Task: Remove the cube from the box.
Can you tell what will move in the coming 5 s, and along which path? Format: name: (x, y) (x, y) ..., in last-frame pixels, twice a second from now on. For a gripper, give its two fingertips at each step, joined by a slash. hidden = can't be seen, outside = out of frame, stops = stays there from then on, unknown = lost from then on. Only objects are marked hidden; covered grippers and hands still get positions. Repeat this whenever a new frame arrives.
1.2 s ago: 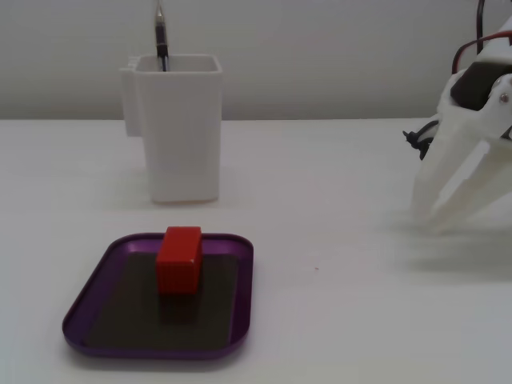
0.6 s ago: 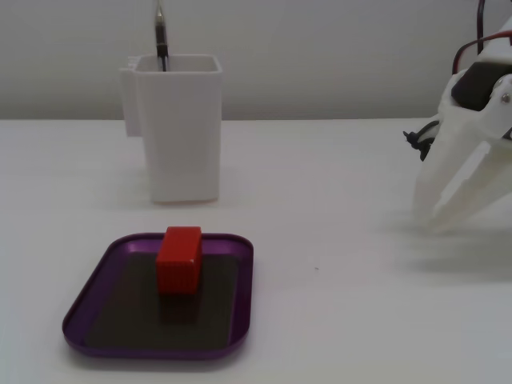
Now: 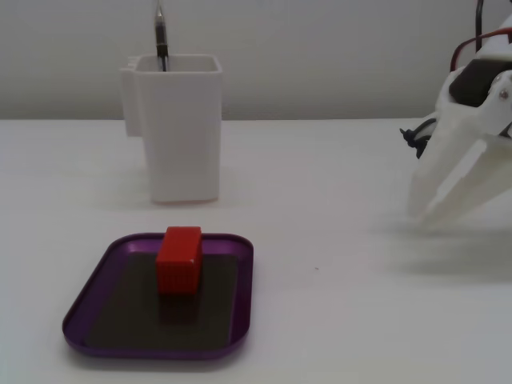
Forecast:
red block: (179, 259) (179, 259) (179, 259) (179, 259) (179, 259) (196, 258) (226, 123) (325, 172) (357, 241) (342, 246) (339, 247)
gripper: (433, 214)/(433, 214) (391, 164)/(383, 155) (262, 199)/(222, 185) (226, 271)/(185, 264) (224, 258)/(188, 251) (225, 257)/(214, 255) (251, 105)/(238, 100) (343, 195)/(333, 192) (364, 241)/(354, 238) (378, 239)/(340, 229) (383, 153)/(355, 126)

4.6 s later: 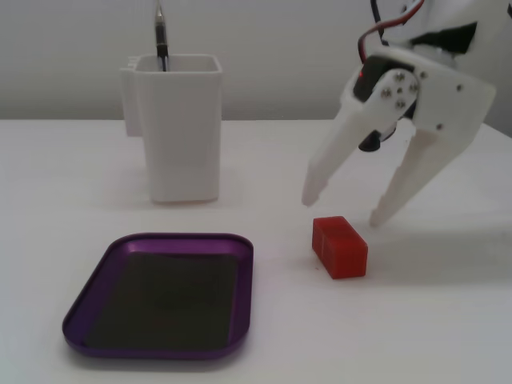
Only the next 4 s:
gripper: (371, 222)/(333, 209) (393, 168)/(366, 140) (408, 239)/(382, 217) (411, 236)/(410, 235) stops

